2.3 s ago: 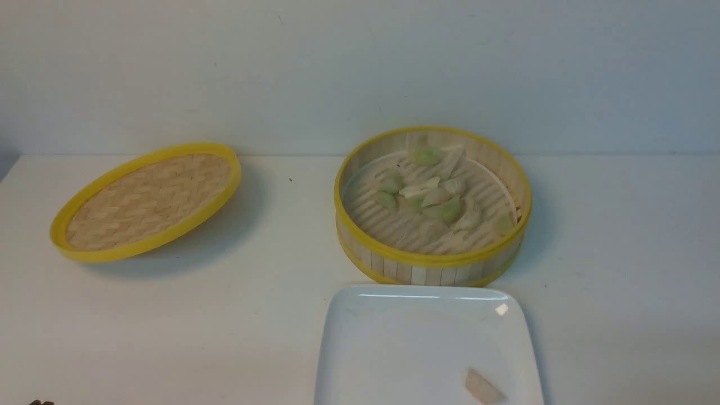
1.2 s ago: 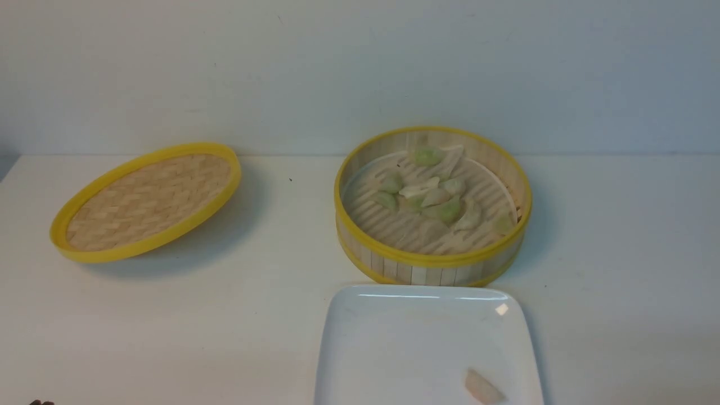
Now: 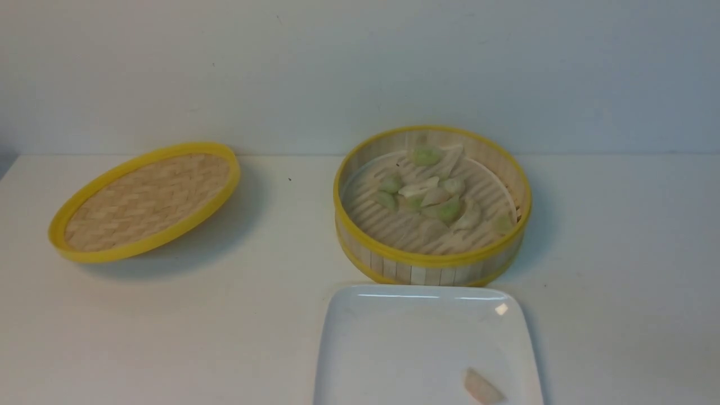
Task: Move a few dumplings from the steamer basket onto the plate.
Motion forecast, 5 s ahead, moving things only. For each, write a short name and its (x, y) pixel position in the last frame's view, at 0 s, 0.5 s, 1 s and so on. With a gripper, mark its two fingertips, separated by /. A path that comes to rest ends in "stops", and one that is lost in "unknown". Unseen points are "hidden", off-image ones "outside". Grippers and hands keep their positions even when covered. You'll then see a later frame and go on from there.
pale white dumpling: (468, 215) (468, 215) (468, 215) (468, 215) (469, 216) (465, 247) (456, 300) (448, 352) (437, 377) stops
robot's left gripper: outside (117, 254)/(117, 254) (199, 328)/(199, 328) (208, 326)/(208, 326) (204, 326)/(204, 326) (202, 326)/(202, 326) (202, 326)/(202, 326) (201, 328)/(201, 328) (203, 313)/(203, 313) (356, 181)/(356, 181) (428, 205)/(428, 205)
robot's right gripper: outside outside (551, 148)/(553, 148) (469, 190)/(493, 187) (461, 206)/(488, 203) (463, 201)/(473, 200) (490, 86)/(503, 85) (436, 330)/(447, 325) (424, 363)/(457, 346) (627, 169)/(629, 168) outside

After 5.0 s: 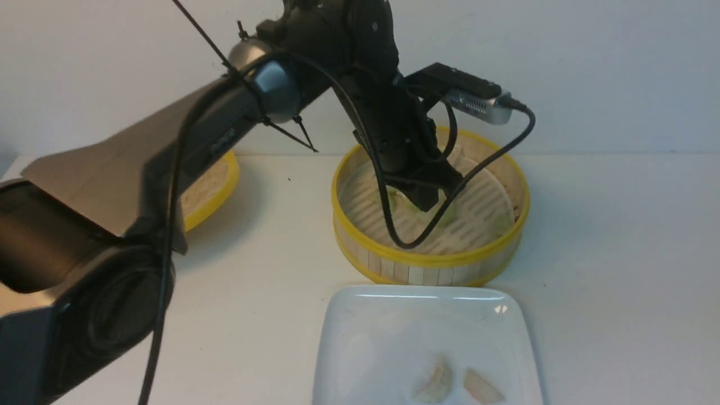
pale beige dumpling: (432, 231) hidden hidden hidden hidden hidden (416, 347) stops
robot's left gripper: (428, 205)/(428, 205) (407, 218)/(427, 235) (410, 229)/(420, 238) (416, 161)/(428, 168) (338, 289)/(351, 299) (403, 341)/(414, 352) (402, 331)/(426, 352) (336, 225)/(336, 225) (107, 333)/(107, 333) (68, 359)/(68, 359) (61, 368)/(61, 368)
robot's right gripper: outside outside outside outside outside outside outside outside (519, 141)/(519, 141) (466, 176)/(482, 172) (427, 206)/(466, 198)

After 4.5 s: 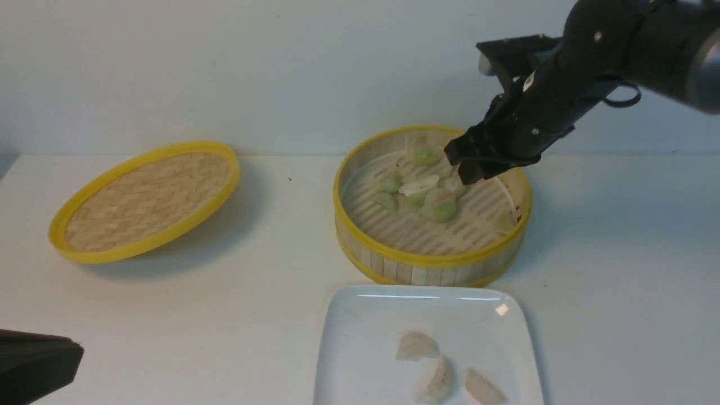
green dumpling: (440, 210) (441, 210) (452, 197) (473, 172) (471, 241) (458, 327) (457, 337) stops
small beige dumpling: (438, 198) hidden hidden (446, 211) stops
robot's left gripper: (68, 359)/(68, 359) (61, 368)/(61, 368) (57, 376)/(57, 376) (57, 376)/(57, 376) (57, 345)/(57, 345) (56, 344)/(56, 344) (67, 291)/(67, 291) (186, 209)/(186, 209) (262, 188)/(262, 188) (44, 265)/(44, 265) outside
robot's right gripper: (466, 176)/(482, 172) (427, 206)/(466, 198) (427, 209)/(453, 203) (454, 164)/(484, 157) (468, 239)/(501, 230) (443, 329)/(474, 319) (462, 305)/(499, 288) outside outside outside outside

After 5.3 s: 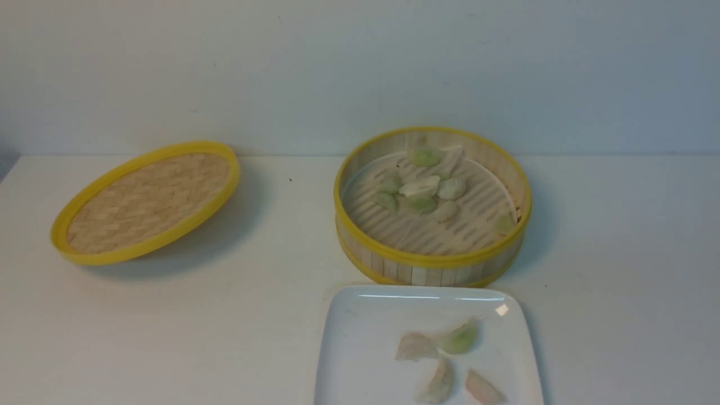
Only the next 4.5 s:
robot's left gripper: outside (39, 337)/(39, 337) (47, 398)/(47, 398) outside stops

